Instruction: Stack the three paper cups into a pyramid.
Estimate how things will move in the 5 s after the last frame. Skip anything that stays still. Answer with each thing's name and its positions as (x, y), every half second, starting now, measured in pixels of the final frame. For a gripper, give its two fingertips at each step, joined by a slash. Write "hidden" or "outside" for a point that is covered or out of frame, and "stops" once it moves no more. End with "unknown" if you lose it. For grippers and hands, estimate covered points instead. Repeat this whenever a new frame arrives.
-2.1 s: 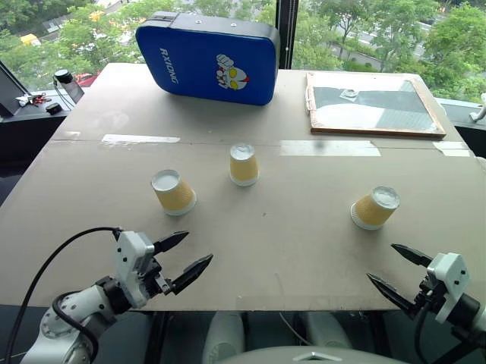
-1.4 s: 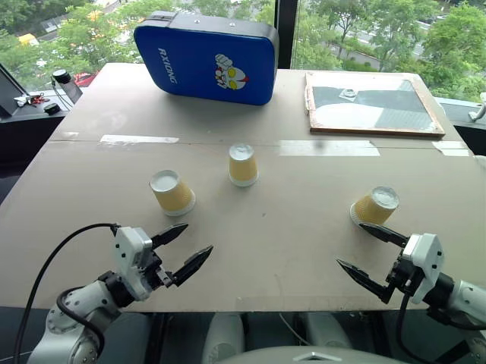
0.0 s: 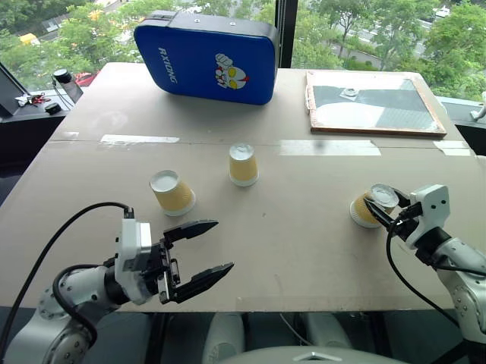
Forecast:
yellow paper cup: (374, 206) (332, 192) (299, 189) (290, 192) (290, 192) (290, 192) (290, 192) (292, 192) stops
left gripper: (219, 222)/(234, 263) (211, 213)/(227, 251) (197, 221)/(213, 256) (188, 216)/(208, 247) (159, 193)/(186, 212) (184, 180)/(210, 195) (219, 146)/(249, 154) (231, 146)/(258, 156) (240, 146)/(264, 158) (243, 148)/(264, 161) (248, 145)/(264, 156)
right gripper: (385, 187)/(363, 198) (339, 170)/(321, 189) (303, 167)/(287, 188) (296, 169)/(280, 191) (305, 165)/(288, 197) (312, 175)/(298, 215) (343, 181)/(326, 222) (355, 187)/(334, 227) (366, 193)/(342, 232) (365, 191)/(340, 231) (365, 177)/(342, 221)

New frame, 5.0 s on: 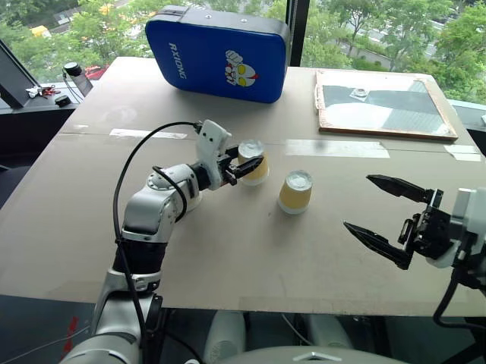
yellow paper cup: (253, 162) (260, 182) (260, 188) (262, 189) (262, 189) (262, 189) (260, 189) (261, 189) (263, 189) (266, 188) (262, 189)
yellow paper cup: (181, 189) (181, 189) (181, 189) (181, 189) (181, 189) (179, 189) (177, 191) (179, 190) (184, 181) (213, 147) (271, 150)
left gripper: (248, 145)/(264, 156) (257, 163)/(271, 178) (257, 170)/(271, 186) (259, 170)/(275, 187) (253, 163)/(276, 184) (228, 134)/(254, 150) (186, 129)/(214, 144) (176, 152)/(204, 166) (172, 161)/(198, 175) (202, 125)/(223, 141) (269, 124)/(284, 146)
right gripper: (365, 177)/(342, 221) (374, 174)/(362, 225) (377, 178)/(364, 227) (381, 179)/(367, 228) (383, 180)/(368, 228) (378, 175)/(364, 222) (366, 176)/(355, 223) (358, 179)/(350, 228) (353, 182)/(346, 232) (361, 185)/(350, 233) (379, 190)/(361, 235)

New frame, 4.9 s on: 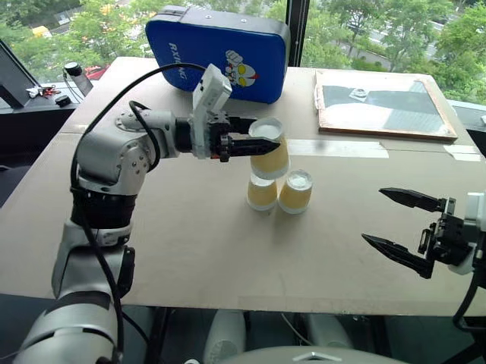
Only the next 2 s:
yellow paper cup: (269, 149) (281, 155) (289, 160) stops
left gripper: (267, 123)/(281, 144) (281, 129)/(294, 153) (290, 131)/(301, 157) (251, 140)/(267, 162) (194, 158)/(216, 172)
right gripper: (378, 190)/(361, 234) (384, 194)/(363, 237) (386, 196)/(364, 238) stops

